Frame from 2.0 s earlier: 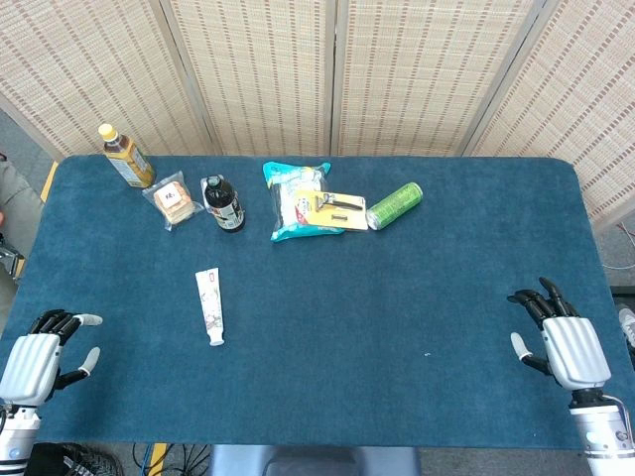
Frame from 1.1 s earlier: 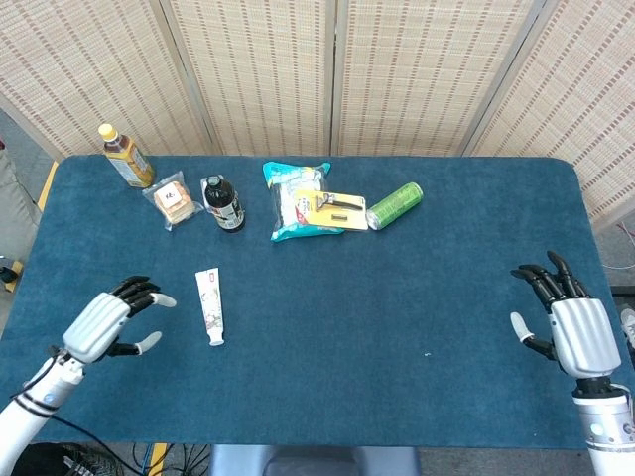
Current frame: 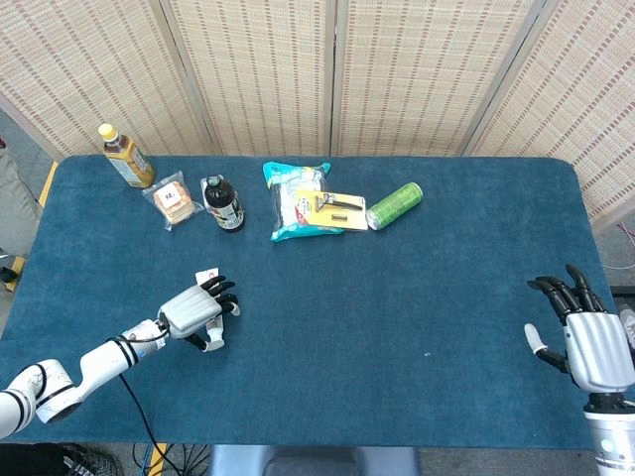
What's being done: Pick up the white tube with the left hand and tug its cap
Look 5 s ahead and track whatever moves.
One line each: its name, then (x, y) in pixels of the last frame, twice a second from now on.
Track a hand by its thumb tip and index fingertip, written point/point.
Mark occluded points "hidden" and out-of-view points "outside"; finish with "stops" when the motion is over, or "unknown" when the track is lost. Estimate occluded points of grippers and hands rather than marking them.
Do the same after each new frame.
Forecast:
white tube: (210, 305) (206, 305) (180, 298) (170, 295) (170, 295) (171, 294) (172, 289) stops
left hand: (221, 343)/(237, 313) (216, 341)/(220, 314) (188, 327)/(193, 301) (163, 308)/(179, 275) (177, 323)/(201, 284) (192, 313)/(216, 274) (192, 290)/(212, 248) (169, 306)/(183, 279) (171, 303)/(182, 276) (171, 301)/(179, 280) (172, 296)/(176, 282)
right hand: (528, 325)/(529, 284) (528, 327)/(529, 285) (523, 328)/(523, 285) (521, 328)/(520, 287) (524, 332)/(524, 290) (528, 336)/(528, 293) (535, 337)/(537, 294) stops

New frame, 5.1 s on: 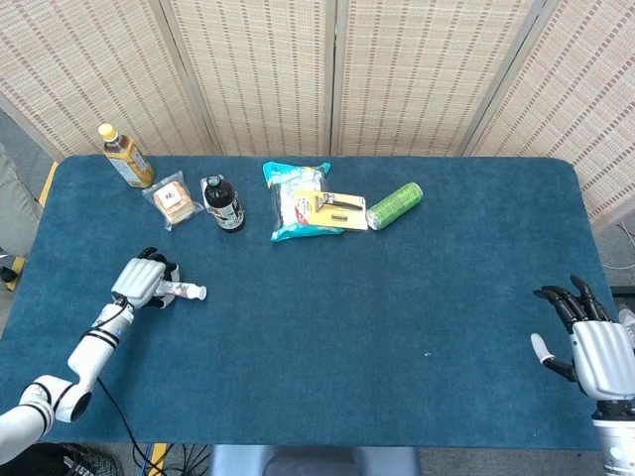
white tube: (170, 288) (174, 291) (200, 306) (233, 321) (255, 324) (260, 322) (257, 323) (252, 321) (249, 321) (250, 321) (241, 315)
left hand: (173, 296)/(176, 283) (179, 295)/(180, 283) (205, 308)/(205, 297) (240, 325)/(240, 312) (264, 326)/(263, 314) (270, 323)/(268, 312) (268, 324)/(266, 312) (266, 323)/(264, 310) (263, 324)/(261, 311) (262, 324)/(259, 312) (248, 319)/(245, 308)
right hand: (534, 335)/(534, 293) (493, 329)/(485, 289) (405, 334)/(382, 303) (355, 337)/(331, 315) (328, 338)/(304, 320) (312, 328)/(296, 318) (311, 321)/(298, 313) (311, 313)/(303, 309) (315, 311)/(307, 306) (324, 313)/(311, 303) (356, 315)/(335, 293)

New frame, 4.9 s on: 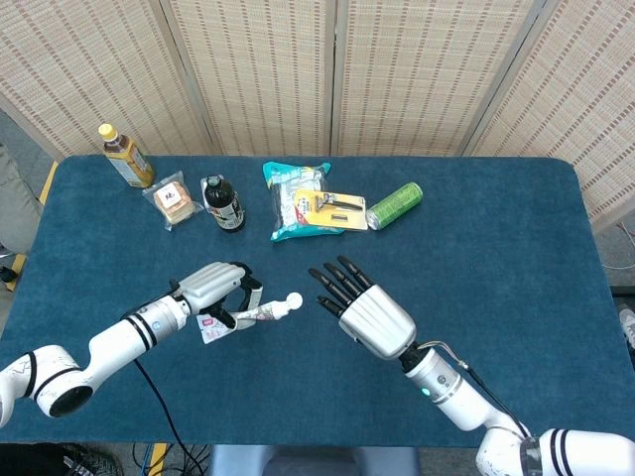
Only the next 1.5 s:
white tube: (246, 317) (226, 309) (232, 307) (236, 303)
left hand: (254, 321)/(251, 309) (225, 311)/(227, 298) (196, 297)/(211, 277) (157, 286)/(171, 260)
right hand: (341, 320)/(319, 299) (413, 299)/(395, 272) (466, 294)/(453, 263) (508, 297)/(499, 262)

